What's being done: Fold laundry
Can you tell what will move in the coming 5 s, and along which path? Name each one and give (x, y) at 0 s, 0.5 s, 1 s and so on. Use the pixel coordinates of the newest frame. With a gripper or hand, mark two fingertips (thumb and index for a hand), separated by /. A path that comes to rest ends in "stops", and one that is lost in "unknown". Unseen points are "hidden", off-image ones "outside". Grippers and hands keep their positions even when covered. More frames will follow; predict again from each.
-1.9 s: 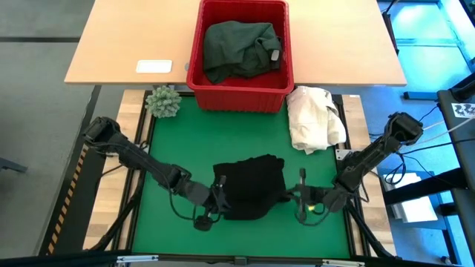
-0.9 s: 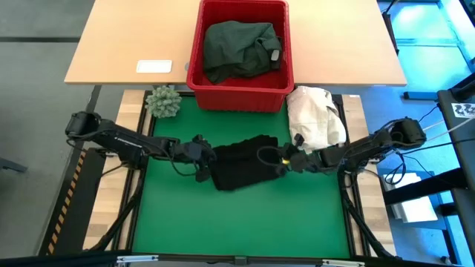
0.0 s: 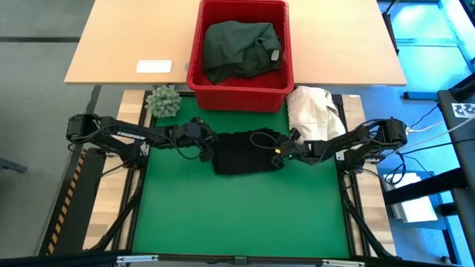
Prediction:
left gripper: (217, 137)/(217, 139) (221, 145)/(221, 153) (223, 157)/(223, 165) (223, 160)/(222, 166) (222, 159)/(222, 162) (229, 156)/(229, 165) (233, 153)/(234, 163) stops
right gripper: (272, 143)/(271, 145) (272, 140)/(270, 145) (273, 136)/(270, 143) (273, 138)/(271, 144) (273, 142)/(271, 148) (271, 139)/(269, 146) (270, 148)/(267, 155) stops

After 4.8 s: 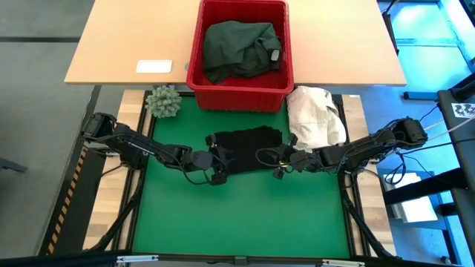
black shirt: (247, 151) (247, 151) (247, 151) (247, 151) (247, 151) (247, 151) (246, 151) (246, 151) (248, 155) (251, 165) (252, 175)
left gripper: (233, 151)/(235, 159) (233, 151)/(235, 159) (233, 151)/(235, 159) (233, 151)/(234, 160) (232, 151)/(234, 160) (231, 151)/(232, 160) (226, 151)/(227, 158) (216, 146)/(217, 149) (218, 148)/(219, 150) (219, 157)/(220, 159) (220, 171)/(220, 173)
right gripper: (266, 150)/(264, 156) (266, 150)/(264, 156) (266, 150)/(264, 156) (266, 150)/(264, 157) (266, 152)/(264, 158) (263, 154)/(261, 159) (255, 154)/(255, 158) (255, 151)/(255, 154) (258, 157)/(257, 160) (259, 168)/(259, 171) (259, 175)/(259, 178)

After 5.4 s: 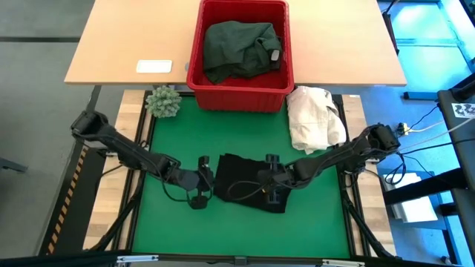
black shirt: (253, 183) (253, 183) (256, 180) (257, 183) (257, 183) (259, 184) (270, 188) (272, 189) (291, 196) (300, 203) (302, 205)
left gripper: (220, 182)/(220, 184) (225, 197)/(224, 200) (229, 187)/(229, 189) (232, 170)/(232, 172) (229, 165)/(229, 167) stops
right gripper: (259, 181)/(259, 184) (266, 163)/(266, 166) (274, 168)/(274, 171) (282, 191)/(283, 194) (267, 177)/(267, 180) (260, 166)/(260, 169) (276, 180)/(276, 183) (268, 186)/(268, 189) (281, 192)/(281, 195) (275, 194)/(276, 196) (272, 202)/(272, 204)

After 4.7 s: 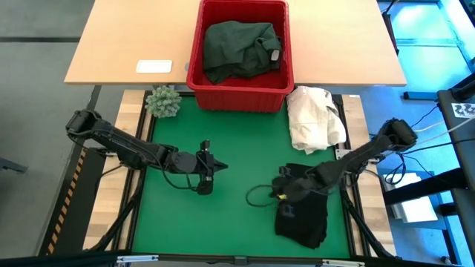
black shirt: (302, 205) (309, 207) (321, 208) stops
left gripper: (228, 165)/(228, 168) (228, 168)/(228, 170) (227, 170)/(227, 172) (228, 164)/(228, 165) (229, 152)/(229, 154) (224, 105)/(225, 110) (216, 77)/(221, 86) (216, 76)/(223, 84) (216, 79)/(221, 86) (222, 86)/(223, 89) (223, 87)/(225, 90)
right gripper: (270, 194)/(271, 197) (281, 206)/(281, 208) (291, 205)/(291, 207) (284, 188)/(285, 190) (281, 176)/(281, 178) (268, 144)/(268, 146) (264, 132)/(263, 135) (263, 120)/(262, 122) (262, 110)/(261, 112) (262, 89)/(260, 92) (263, 81)/(260, 90)

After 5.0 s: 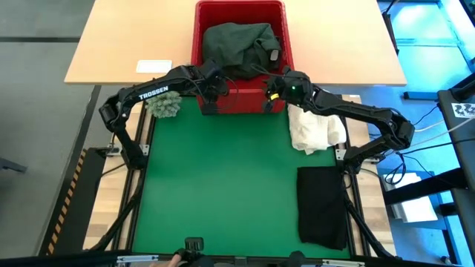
red plastic bin: (242, 57) (242, 58) (242, 60) (242, 61) (242, 63) (244, 67) (246, 71) (248, 74) stops
dark green shirt: (239, 52) (239, 53) (239, 54) (239, 56) (240, 57) (241, 61) (243, 65) (245, 68) (246, 71) (247, 70) (252, 72)
left gripper: (223, 87)/(225, 90) (224, 88)/(226, 91) (225, 91)/(226, 94) (226, 94)/(227, 97) (226, 96)/(228, 99) (227, 102)/(229, 105) (228, 108)/(229, 111) (230, 113)/(231, 116) (230, 117)/(231, 120) (229, 116)/(230, 119) (230, 112)/(230, 115)
right gripper: (263, 81)/(260, 90) (264, 81)/(260, 93) (266, 78)/(261, 90) (267, 74)/(261, 87) (269, 71)/(262, 85) (269, 70)/(262, 83) (269, 69)/(262, 81) (269, 68)/(263, 80) (268, 73)/(264, 80) (262, 74)/(261, 77) (270, 73)/(268, 76)
hand on the right: outside outside outside outside (299, 266)/(307, 257) (292, 260)/(307, 245) (284, 255)/(308, 233) (285, 251)/(310, 228) (288, 251)/(304, 227) (287, 258)/(293, 239) (282, 262)/(284, 254)

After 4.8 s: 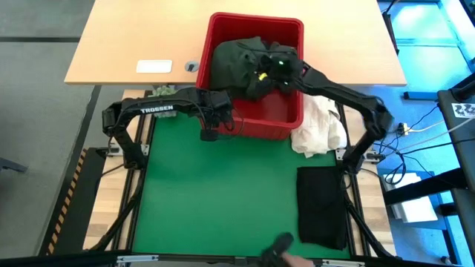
red plastic bin: (251, 76) (252, 73) (248, 63) (240, 56) stops
dark green shirt: (249, 68) (257, 79) (277, 107) (273, 121) (271, 126) (270, 136) (268, 157) (267, 165) (267, 165) stops
dark gray shirt: hidden (254, 62) (246, 57) (237, 50) stops
left gripper: (229, 114)/(230, 117) (230, 108)/(231, 111) (231, 96)/(232, 99) (225, 86)/(227, 89) (222, 83)/(224, 86) (221, 82)/(223, 85) (221, 82)/(223, 85) (219, 80)/(224, 85) (223, 74)/(229, 82) (232, 92)/(236, 101) (241, 125)/(243, 136)
right gripper: (255, 70)/(253, 73) (292, 78)/(291, 81) (312, 123)/(312, 126) (298, 168)/(299, 170) (291, 182)/(292, 184) (289, 195)/(291, 198) (293, 201)/(294, 203) (289, 198)/(294, 205) (286, 195)/(292, 205) (284, 191)/(289, 202) (279, 185)/(283, 196)
hand on the left: outside outside outside (178, 263)/(174, 253) (174, 261)/(172, 248) (172, 260)/(171, 246) (172, 260)/(171, 246) (171, 261)/(171, 243) (179, 264)/(177, 250) outside outside

